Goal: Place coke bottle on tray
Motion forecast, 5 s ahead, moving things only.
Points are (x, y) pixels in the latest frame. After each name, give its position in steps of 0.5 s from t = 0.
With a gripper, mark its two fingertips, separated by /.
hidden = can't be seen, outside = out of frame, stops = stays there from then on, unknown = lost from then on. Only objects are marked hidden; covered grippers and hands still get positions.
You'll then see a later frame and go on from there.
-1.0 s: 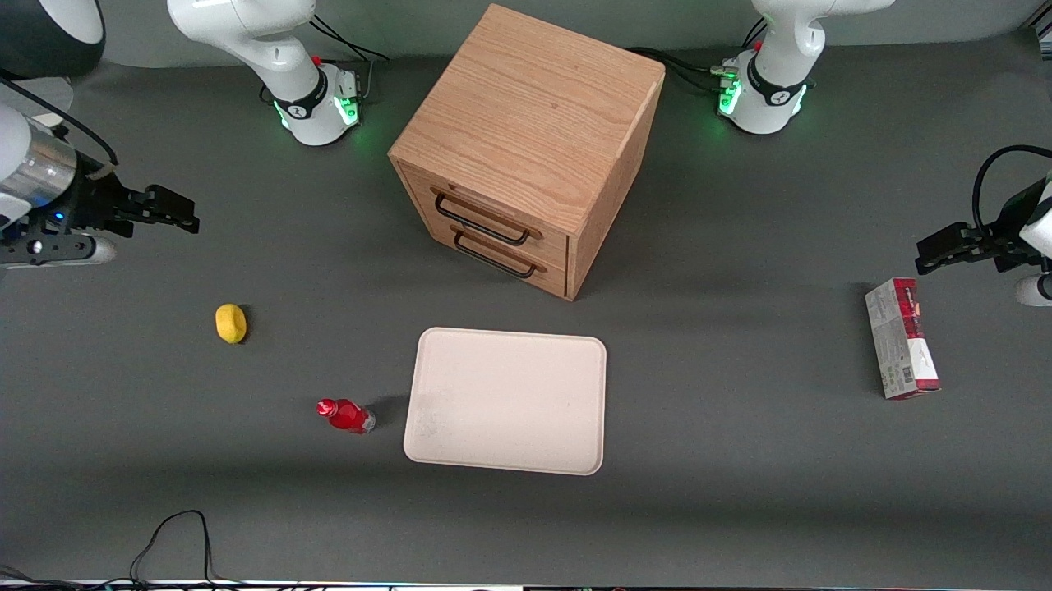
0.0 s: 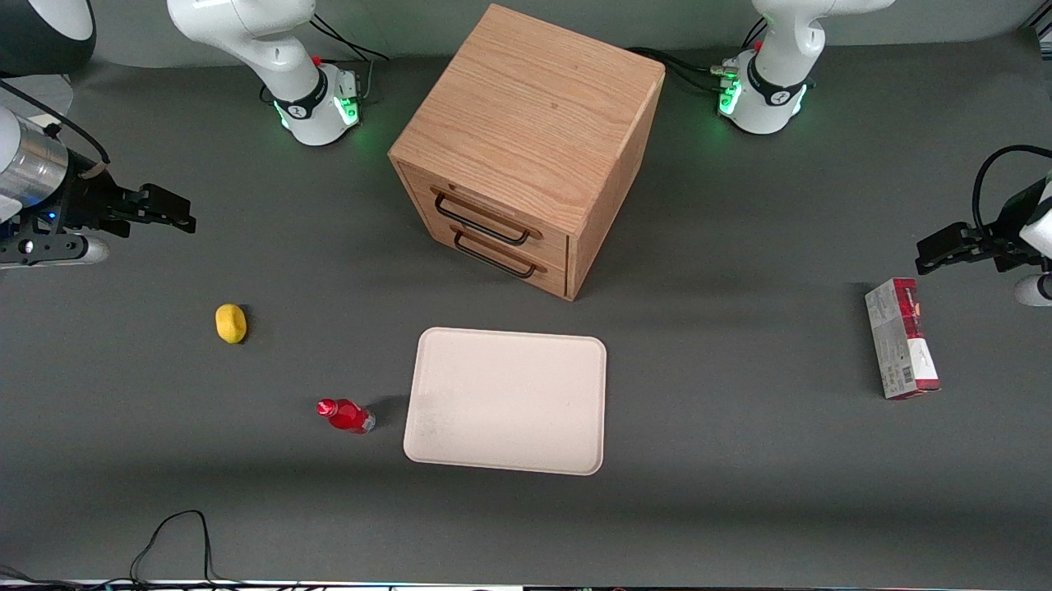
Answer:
red coke bottle: (345, 415) (345, 415) (345, 415) (345, 415) (345, 415) (345, 415) (345, 415) (345, 415) (344, 414) (322, 383) (268, 291)
gripper: (132, 231)/(192, 227) (134, 232)/(194, 229) (167, 254)/(227, 255) (244, 298)/(304, 306) (276, 377)/(329, 386) (298, 401)/(348, 409) (304, 405)/(353, 414) (314, 408)/(343, 414) (321, 411)/(337, 414) (294, 378)/(311, 382) (231, 281)/(251, 285)

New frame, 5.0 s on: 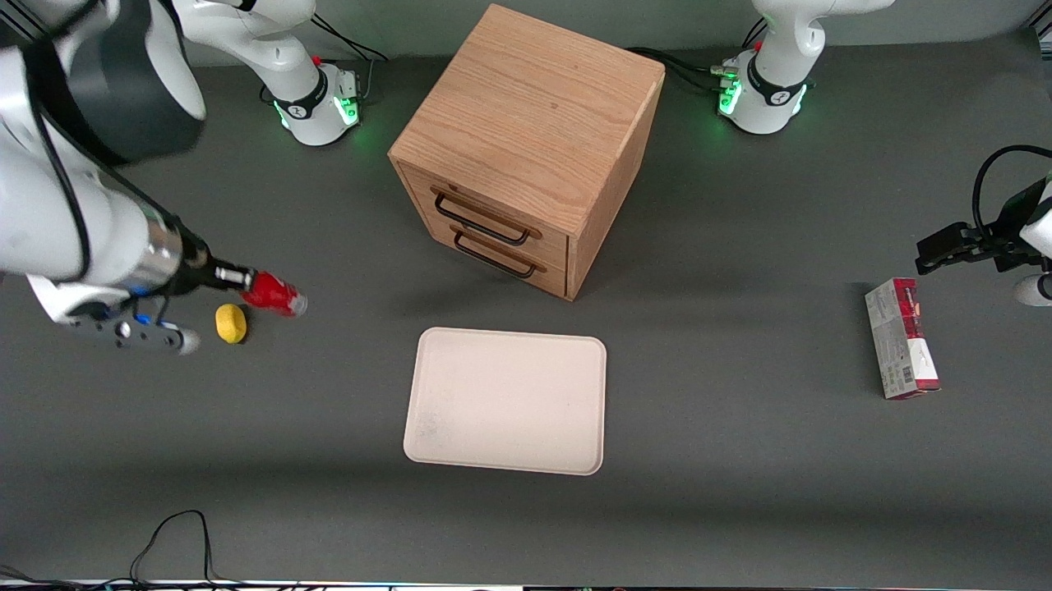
red coke bottle: (268, 291) (315, 331) (365, 374) (399, 415) (414, 424) stops
gripper: (231, 281)/(251, 285) (230, 258)/(251, 262) (336, 364)/(353, 372) (376, 405)/(390, 414) (391, 413)/(404, 423) (399, 410)/(412, 420) (388, 402)/(421, 430) (385, 401)/(423, 433) (339, 386)/(381, 418) (191, 302)/(249, 311) (146, 245)/(207, 240)

